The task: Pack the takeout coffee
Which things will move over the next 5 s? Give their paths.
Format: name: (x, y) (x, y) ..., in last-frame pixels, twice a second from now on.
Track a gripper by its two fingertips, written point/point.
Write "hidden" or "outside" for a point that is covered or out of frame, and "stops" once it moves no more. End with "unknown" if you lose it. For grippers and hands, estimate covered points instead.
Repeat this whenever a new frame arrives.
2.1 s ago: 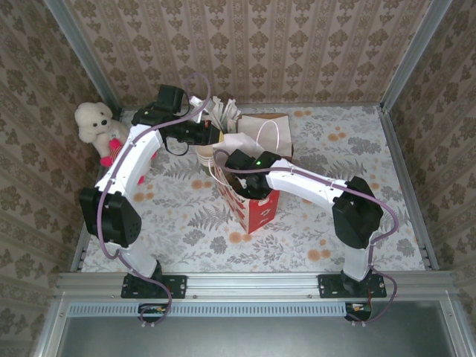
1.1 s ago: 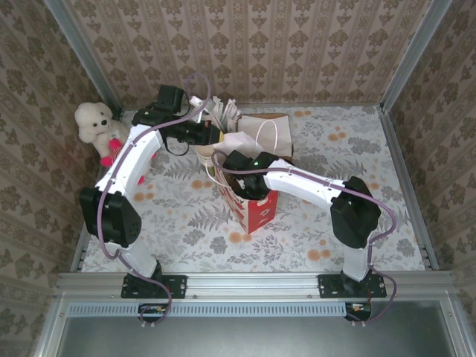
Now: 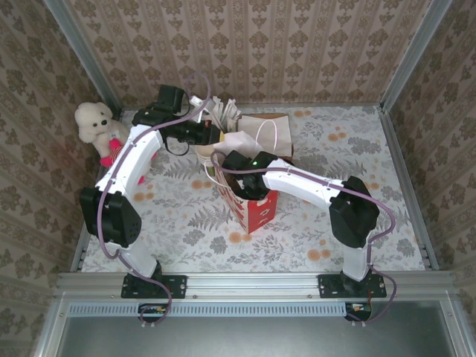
robot's right gripper: (243, 209)/(261, 198) (243, 210)/(261, 198) (243, 209)/(261, 198) (242, 209)/(261, 197) (237, 212)/(260, 198) (238, 212)/(262, 198) (240, 204)/(265, 195) (237, 197)/(263, 189) (237, 197)/(263, 189) (237, 194)/(264, 186) (237, 190)/(263, 180)

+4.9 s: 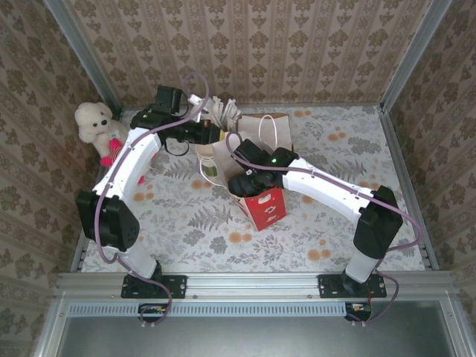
red and white paper bag: (251, 180) (248, 177) (248, 176) (249, 175) (250, 172) (249, 170) (246, 174) (240, 180) (235, 183) stops
coffee cup with black lid: hidden (254, 197) (254, 196) (257, 191) (259, 187) (261, 185) (262, 187) (259, 189) (254, 190) stops
robot's left gripper: (223, 137)/(223, 137) (225, 135)/(225, 135) (225, 135)/(225, 135) (225, 135)/(225, 135) (223, 134)/(223, 134) (223, 133)/(223, 133) (221, 146)/(221, 146) (203, 160)/(207, 159) (161, 133)/(176, 128) (183, 112)/(198, 113) (198, 106)/(206, 108)
robot's right gripper: (238, 191)/(264, 182) (232, 181)/(257, 171) (223, 164)/(249, 152) (220, 146)/(247, 132) (245, 151)/(273, 140) (273, 172)/(296, 176) (284, 166)/(287, 167) (276, 162)/(276, 162) (268, 158)/(272, 158) (274, 140)/(302, 141) (280, 129)/(309, 132)

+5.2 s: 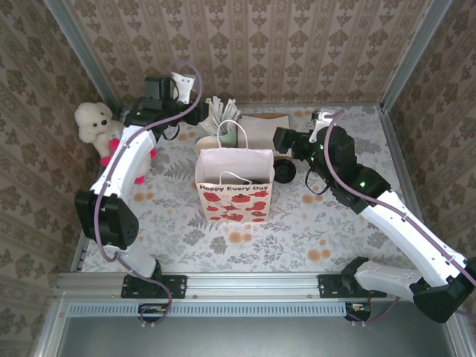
white wrapped straw: (213, 123) (207, 122) (200, 125) (188, 139) hidden (210, 176) hidden hidden hidden hidden hidden
robot's left gripper: (200, 107)/(207, 108) (205, 110)/(205, 110) (181, 100)/(181, 100) (160, 118)/(161, 118) (181, 139)/(181, 139) (212, 153)/(213, 153) (222, 156)/(236, 171) (169, 145)/(197, 148) (157, 156)/(180, 140) (164, 158)/(185, 140) (160, 157)/(181, 139)
robot's right gripper: (280, 129)/(309, 132) (281, 130)/(310, 132) (282, 129)/(313, 131) (281, 128)/(311, 129) (280, 129)/(309, 131) (280, 136)/(310, 138) (291, 139)/(319, 144) (286, 142)/(308, 147) (287, 129)/(298, 131) (279, 130)/(286, 131) (279, 129)/(280, 130)

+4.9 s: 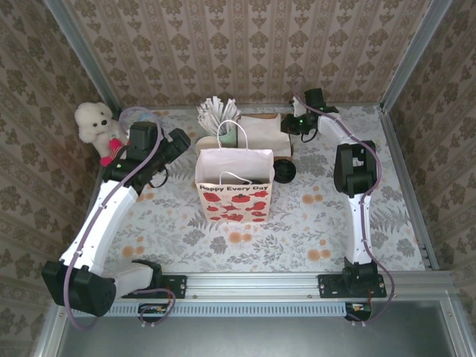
white paper napkin: (265, 134) (269, 126) (290, 115) (268, 120) (251, 125) (241, 130) (231, 135) (232, 133) (229, 133) (224, 136) (215, 144)
robot's left gripper: (161, 157)/(182, 139) (162, 155)/(183, 138) (165, 142)/(189, 132) (211, 94)/(227, 123) (237, 90)/(238, 132) (252, 103)/(250, 140) (246, 114)/(246, 123) (244, 118)/(244, 120) (241, 122)/(241, 123) (225, 114)/(228, 139) (144, 124)/(176, 131)
robot's right gripper: (280, 129)/(281, 130) (283, 113)/(283, 113) (294, 102)/(294, 102) (270, 105)/(271, 105) (251, 114)/(251, 114) (241, 111)/(241, 110) (244, 102)/(244, 101) (241, 122)/(254, 87) (239, 125)/(242, 110) (243, 116)/(243, 116) (231, 136)/(231, 135)

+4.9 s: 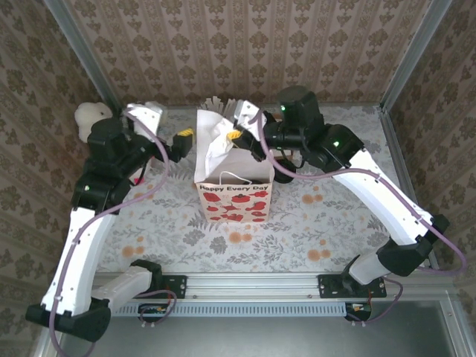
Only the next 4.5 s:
red and white paper bag: (234, 184) (234, 184) (234, 184) (234, 184) (234, 184) (236, 184) (236, 185) (236, 186) (238, 181) (245, 172)
coffee cup with black lid: (253, 190) (253, 190) (253, 190) (253, 190) (253, 190) (254, 191) (254, 191) (254, 191) (255, 188) (263, 180)
white paper napkin: (213, 143) (219, 150) (216, 166) (217, 173) (214, 177) (215, 180) (214, 182) (214, 183) (216, 180) (224, 172)
robot's left gripper: (159, 115)/(189, 130) (148, 151)/(177, 145) (157, 160)/(182, 150) (155, 174)/(180, 163) (156, 175)/(181, 164) (165, 169)/(188, 160) (188, 158)/(207, 157) (196, 165)/(206, 165) (206, 165)/(208, 165) (216, 154)/(218, 154)
robot's right gripper: (230, 134)/(231, 133) (233, 145)/(233, 145) (231, 165)/(231, 165) (222, 173)/(221, 171) (220, 177)/(215, 166) (229, 182)/(217, 151) (245, 118)/(272, 93) (270, 153)/(288, 153) (272, 167)/(272, 167) (281, 156)/(282, 156)

